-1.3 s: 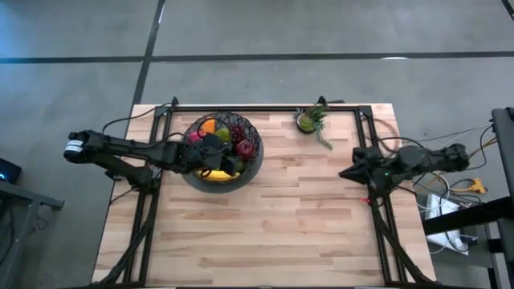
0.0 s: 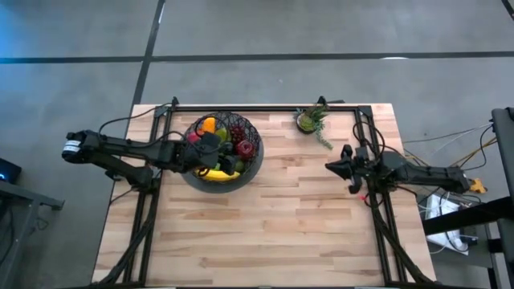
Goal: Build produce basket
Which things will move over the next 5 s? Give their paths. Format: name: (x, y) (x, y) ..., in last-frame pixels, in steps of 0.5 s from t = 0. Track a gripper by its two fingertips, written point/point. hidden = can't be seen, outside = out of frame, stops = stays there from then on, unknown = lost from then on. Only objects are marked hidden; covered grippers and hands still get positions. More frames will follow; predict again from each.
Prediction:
robot's left gripper: (226, 149)/(240, 156) (225, 148)/(238, 157) (215, 145)/(218, 149) (199, 154)/(199, 155) (198, 167)/(198, 168) (203, 175)/(203, 176) (204, 169)/(204, 170) stops

